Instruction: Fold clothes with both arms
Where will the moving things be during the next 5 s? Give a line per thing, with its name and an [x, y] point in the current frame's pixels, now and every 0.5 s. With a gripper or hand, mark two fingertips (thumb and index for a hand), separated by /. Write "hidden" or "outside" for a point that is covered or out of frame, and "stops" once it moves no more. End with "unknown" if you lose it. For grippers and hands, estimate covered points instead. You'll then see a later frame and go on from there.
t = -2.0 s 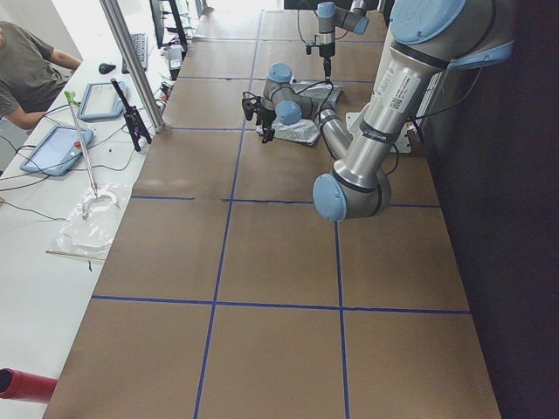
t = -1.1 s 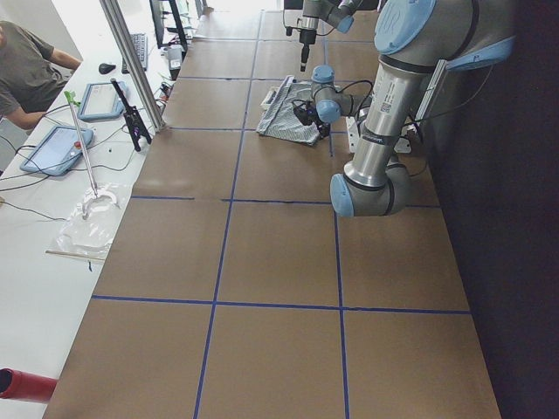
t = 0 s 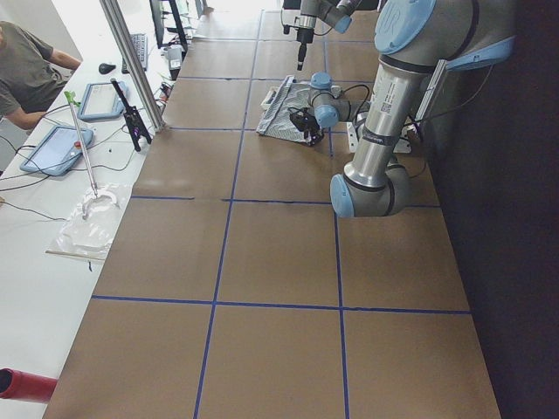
striped shirt: [297, 113] [291, 117] [286, 121] [280, 125] [270, 131] [264, 134] stops
robot's left gripper: [312, 146]/[306, 139] [308, 144]/[308, 144] [288, 146]/[288, 146] [234, 149]/[233, 149] [209, 146]/[208, 144] [213, 147]/[211, 131] [231, 140]/[230, 123] [240, 141]/[241, 123] [243, 144]/[243, 126] stops
robot's right gripper: [300, 71]/[300, 69] [299, 71]/[300, 69] [299, 71]/[300, 68] [299, 70]/[300, 68] [298, 72]/[299, 69] [292, 78]/[293, 73] [283, 95]/[284, 85] [280, 118]/[280, 105] [285, 119]/[284, 104] stops

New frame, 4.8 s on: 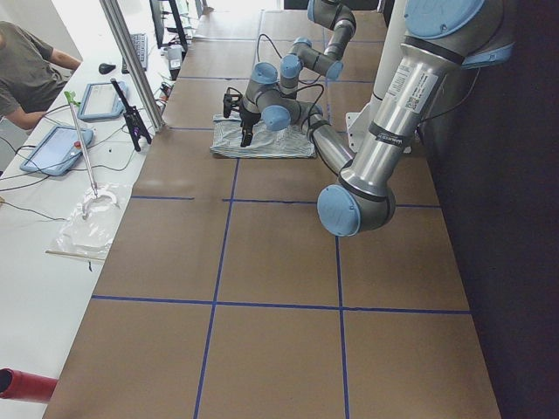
robot's right gripper: [289, 120]/[287, 105] [288, 119]/[287, 103] [287, 116]/[285, 100] [286, 108]/[284, 93] [285, 97]/[282, 82] [274, 93]/[271, 78] [257, 110]/[254, 95] [255, 115]/[252, 101] [257, 116]/[253, 101] [253, 110]/[249, 96] [242, 92]/[238, 78]

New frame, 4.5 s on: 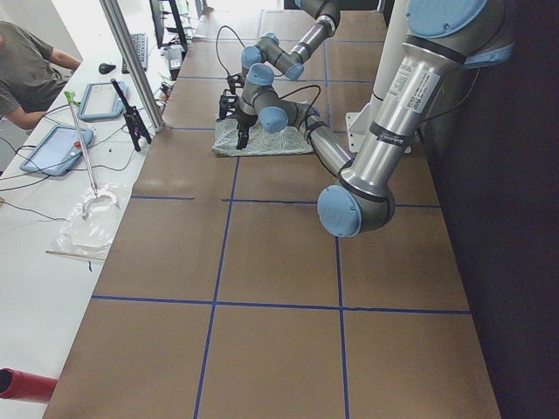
robot's left gripper: [239, 149]/[239, 131] [240, 147]/[240, 129] [242, 145]/[241, 127] [272, 136]/[266, 118] [305, 140]/[295, 126] [314, 150]/[304, 137] [315, 154]/[305, 143] [314, 153]/[306, 143] [310, 149]/[309, 148] stops
robot's right gripper: [253, 110]/[249, 95] [241, 91]/[236, 76] [236, 88]/[232, 75] [250, 88]/[247, 77] [262, 84]/[261, 74] [263, 84]/[262, 74] [263, 84]/[262, 74] [263, 84]/[262, 74] [263, 84]/[262, 74] [265, 86]/[266, 76] [281, 98]/[286, 89]

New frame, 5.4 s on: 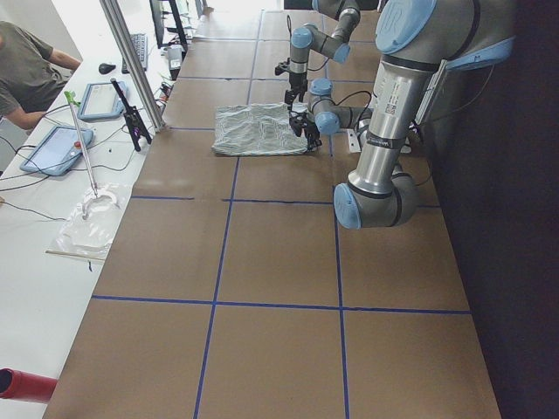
striped shirt: [264, 129] [264, 129] [264, 128] [264, 128] [264, 128] [264, 128] [265, 128] [266, 128] [271, 128] stops
robot's left gripper: [310, 149]/[310, 149] [310, 144]/[310, 144] [311, 142]/[310, 142] [310, 142]/[310, 142] [310, 141]/[310, 141] [309, 141]/[309, 141] [309, 141]/[309, 141] [316, 138]/[316, 138] [334, 136]/[334, 135] [328, 125]/[328, 125] [303, 125]/[302, 125]
robot's right gripper: [290, 110]/[300, 102] [293, 117]/[303, 109] [294, 118]/[304, 109] [294, 118]/[304, 109] [294, 118]/[303, 110] [297, 117]/[300, 115] [297, 116]/[298, 115] [304, 114]/[304, 113] [322, 110]/[322, 109] [309, 105]/[310, 104] [284, 101]/[285, 101]

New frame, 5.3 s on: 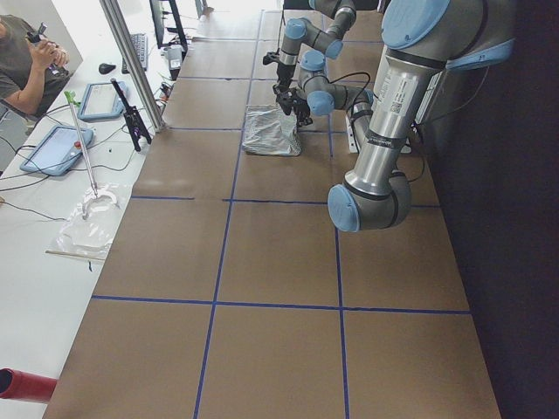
hand on the left: [31, 43]/[46, 42] [56, 61]/[68, 64] [73, 73]/[83, 80] [73, 73]/[83, 80] [73, 73]/[83, 79] [73, 73]/[83, 79] [73, 73]/[83, 79] [73, 73]/[83, 79] [68, 71]/[78, 76] [55, 66]/[68, 66] [50, 64]/[65, 63]
hand on the right: [52, 44]/[55, 51] [41, 26]/[37, 26] [34, 12]/[24, 9] outside outside outside outside [33, 17]/[26, 17] [47, 33]/[44, 36] [59, 37]/[61, 36] [59, 41]/[64, 38]
robot's left gripper: [298, 127]/[298, 126] [272, 129]/[272, 129] [222, 143]/[218, 134] [223, 148]/[218, 129] [225, 154]/[222, 135] [225, 157]/[222, 138] [225, 157]/[222, 138] [226, 155]/[223, 136] [225, 155]/[222, 135] [210, 173]/[213, 153] [195, 229]/[207, 206]
robot's right gripper: [278, 104]/[278, 103] [263, 108]/[264, 107] [230, 108]/[238, 102] [232, 102]/[242, 95] [260, 116]/[266, 103] [268, 127]/[271, 112] [257, 121]/[258, 105] [233, 98]/[233, 81] [224, 83]/[222, 68] [229, 53]/[228, 41] [257, 17]/[254, 9]

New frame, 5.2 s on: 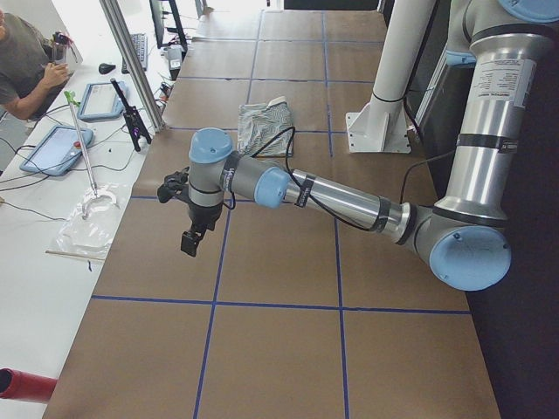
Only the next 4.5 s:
hand on the left: [51, 65]/[66, 65] [57, 64]/[72, 67] [64, 64]/[79, 69] [69, 64]/[83, 71] [71, 65]/[84, 72] [73, 68]/[84, 73] [74, 70]/[85, 74] [75, 71]/[84, 74] [73, 68]/[82, 71] [72, 65]/[80, 69]
hand on the right: [56, 43]/[62, 40] [84, 28]/[90, 29] [112, 13]/[119, 17] [134, 11]/[142, 16] [145, 19]/[154, 24] outside outside outside outside [128, 17]/[135, 20]
robot's left gripper: [192, 252]/[210, 229] [200, 275]/[219, 251] [208, 303]/[225, 277] [225, 301]/[239, 273] [237, 301]/[250, 272] [241, 306]/[253, 277] [241, 304]/[251, 275] [245, 301]/[249, 271] stops
robot's right gripper: [269, 8]/[266, 2] [278, 6]/outside [280, 6]/[278, 0] [279, 6]/[277, 1] stops

